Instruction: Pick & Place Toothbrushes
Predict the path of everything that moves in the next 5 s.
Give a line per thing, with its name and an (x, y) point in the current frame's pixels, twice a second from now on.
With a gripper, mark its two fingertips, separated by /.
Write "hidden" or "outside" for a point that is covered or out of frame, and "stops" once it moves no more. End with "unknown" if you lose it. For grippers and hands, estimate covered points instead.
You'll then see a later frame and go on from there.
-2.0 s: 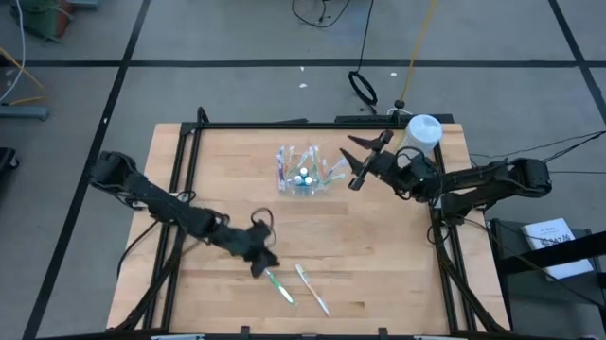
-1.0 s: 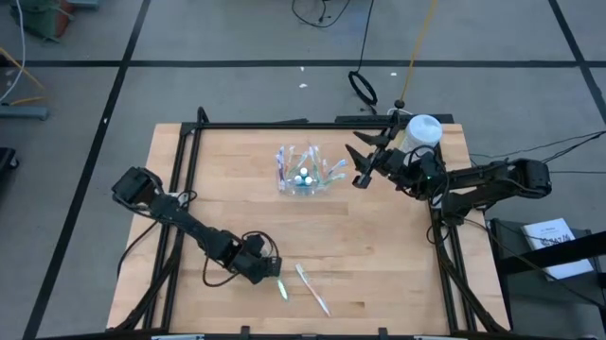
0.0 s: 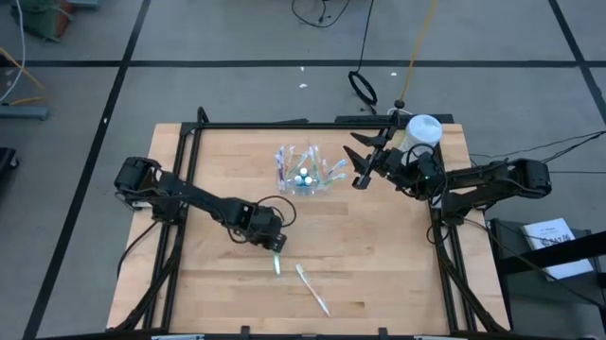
green and white toothbrush: (276, 257) (272, 246) (268, 236) (271, 234) (273, 232) (274, 230) (274, 230) (274, 230) (274, 230) (274, 230) (268, 228)
robot's left gripper: (263, 242)/(270, 245) (257, 225)/(263, 228) (258, 221)/(264, 225) (267, 221)/(267, 221) (277, 221)/(277, 221) (283, 221)/(284, 221) (287, 213)/(287, 213) (284, 194)/(284, 194) (282, 200)/(283, 202) (277, 204)/(282, 211) (278, 208)/(279, 210)
robot's right gripper: (346, 144)/(352, 133) (342, 147)/(348, 136) (334, 163)/(337, 152) (329, 181)/(331, 171) (329, 190)/(331, 180) stops

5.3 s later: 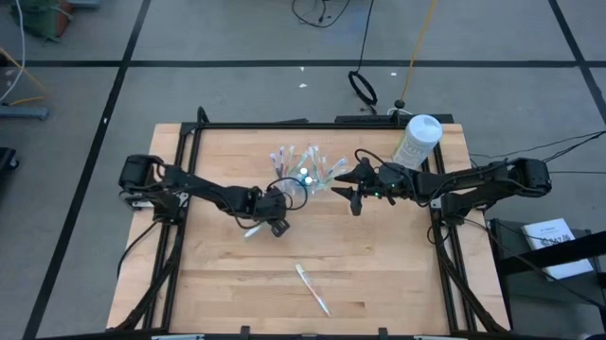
green and white toothbrush: (262, 225) (268, 202) (273, 188) (277, 173) stops
robot's left gripper: (279, 211)/(279, 212) (283, 190)/(283, 190) (281, 166)/(281, 166) (279, 154)/(279, 154) (289, 150)/(289, 151) (286, 160)/(286, 160) (286, 164)/(287, 164) (283, 163)/(290, 168) (281, 161)/(289, 167) (273, 160)/(280, 167) (278, 170)/(284, 179)
robot's right gripper: (331, 186)/(334, 177) (331, 186)/(334, 177) (331, 186)/(334, 177) (331, 185)/(333, 176) (331, 179)/(334, 171) (331, 177)/(334, 168) (331, 177)/(334, 168) (330, 183)/(332, 173) (328, 200)/(330, 189) (308, 240)/(308, 229) (312, 282)/(313, 273)

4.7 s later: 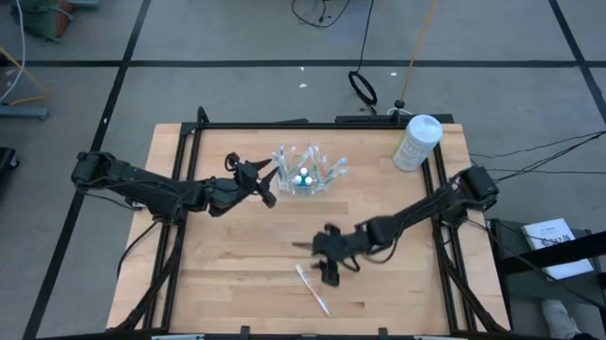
white toothbrush: (312, 290) (312, 290) (312, 290) (312, 286) (307, 246) (316, 182) (314, 158) (315, 166) stops
robot's left gripper: (272, 159)/(279, 167) (278, 179)/(282, 188) (275, 190)/(278, 201) (275, 190)/(278, 201) (256, 180)/(261, 190) (233, 167)/(241, 175) stops
robot's right gripper: (310, 263)/(311, 252) (310, 287)/(312, 277) (305, 284)/(307, 275) (303, 276)/(303, 272) (297, 249)/(297, 249) (316, 174)/(316, 174) (317, 146)/(317, 146) (318, 158)/(318, 158) (317, 162)/(317, 162) (310, 168)/(310, 168) (314, 167)/(315, 167)

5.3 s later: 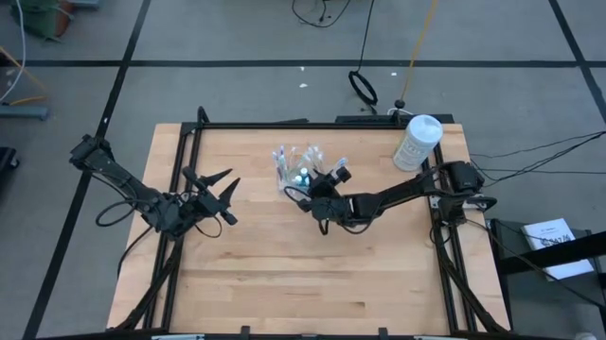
robot's right gripper: (309, 173)/(313, 170) (299, 188)/(304, 182) (293, 175)/(293, 175) (295, 161)/(295, 161) (299, 174)/(299, 174) (331, 196)/(331, 196) (344, 168)/(344, 168) (331, 154)/(331, 154) (326, 153)/(326, 153) (330, 153)/(330, 153) (332, 178)/(332, 178)

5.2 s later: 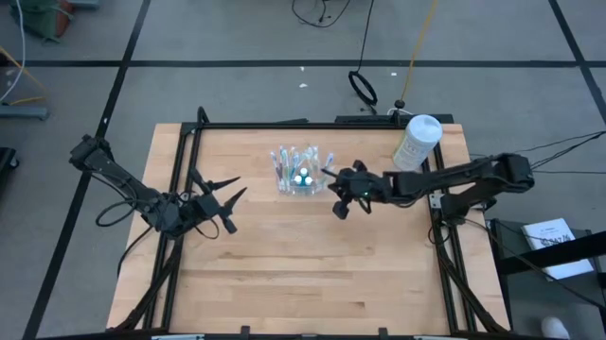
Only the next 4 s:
robot's left gripper: (240, 177)/(247, 187) (242, 179)/(248, 189) (242, 179)/(248, 189) (242, 179)/(248, 189) (226, 171)/(233, 181) (206, 174)/(208, 185) (213, 181)/(215, 192) (220, 182)/(223, 191) (227, 191)/(229, 202)
robot's right gripper: (329, 185)/(329, 185) (322, 173)/(322, 173) (319, 174)/(319, 174) (320, 175)/(320, 175) (346, 179)/(346, 179) (378, 195)/(378, 195) (387, 203)/(387, 203) (389, 204)/(389, 204) (383, 209)/(383, 209)

